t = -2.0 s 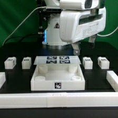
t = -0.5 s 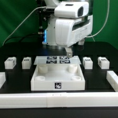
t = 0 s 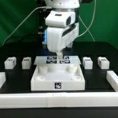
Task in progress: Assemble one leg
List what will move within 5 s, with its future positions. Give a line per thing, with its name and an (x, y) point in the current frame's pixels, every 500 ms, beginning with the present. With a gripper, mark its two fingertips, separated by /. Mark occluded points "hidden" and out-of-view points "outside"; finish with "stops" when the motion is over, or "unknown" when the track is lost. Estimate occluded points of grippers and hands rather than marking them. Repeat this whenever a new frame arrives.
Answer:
white square tabletop: (58, 76) (58, 76) (58, 76) (58, 76) (58, 76) (58, 76) (57, 75) (67, 80) (82, 82) (86, 84) (86, 84)
gripper: (61, 59)/(68, 53) (61, 59)/(67, 53) (60, 63)/(60, 56) (61, 71)/(61, 63) (61, 71)/(61, 63) (61, 68)/(61, 67) (61, 68)/(61, 67) (70, 71)/(70, 70) (84, 74)/(83, 73) (86, 74)/(86, 74) (87, 77)/(85, 71)

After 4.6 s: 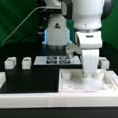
gripper: (86, 75)/(86, 74) (87, 78)/(85, 70) (85, 75)/(84, 67) (80, 60)/(81, 54) (78, 59)/(82, 54) (77, 58)/(90, 55) (87, 58)/(103, 56) (99, 58)/(115, 56) (96, 58)/(113, 56) (97, 58)/(112, 57) (98, 61)/(113, 60)

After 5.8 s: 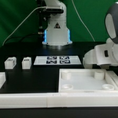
white table leg with tags: (104, 63) (104, 63) (104, 63) (103, 62) (101, 54) (98, 44) (100, 44) (104, 47) (107, 49) (106, 49) (105, 50)
gripper: (97, 62)/(112, 60) (97, 64)/(112, 63) (99, 64)/(109, 63) (100, 64)/(107, 63) (98, 55)/(106, 54) (94, 42)/(102, 41) (97, 44)/(105, 44) (100, 45)/(108, 45) (103, 47)/(112, 45) (103, 47)/(112, 46) (100, 47)/(109, 45)

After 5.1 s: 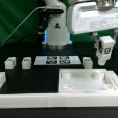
white table leg with tags: (105, 50) (103, 54) (104, 56) (106, 61) (108, 67) (110, 71) (111, 73) (111, 74) (110, 73) stops
gripper: (100, 47)/(110, 46) (98, 50)/(108, 48) (99, 51)/(109, 50) (103, 60)/(113, 58) (103, 65)/(113, 64) (105, 68)/(114, 66) (105, 71)/(114, 69) (106, 71)/(115, 70) (100, 69)/(117, 67) (98, 67)/outside (99, 62)/outside

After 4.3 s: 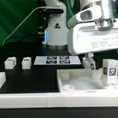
gripper: (98, 69)/outside (98, 62)/outside (100, 62)/outside (101, 63)/outside (100, 69)/outside (102, 69)/(117, 64) (104, 68)/(114, 66) (105, 67)/(116, 66) (108, 66)/outside (109, 65)/outside (104, 64)/outside

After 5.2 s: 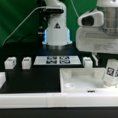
gripper: (102, 65)/outside (102, 69)/outside (104, 71)/outside (108, 69)/(117, 65) (108, 69)/(117, 65) (108, 67)/outside (110, 66)/outside (113, 66)/outside (108, 64)/outside (101, 66)/outside (103, 69)/outside

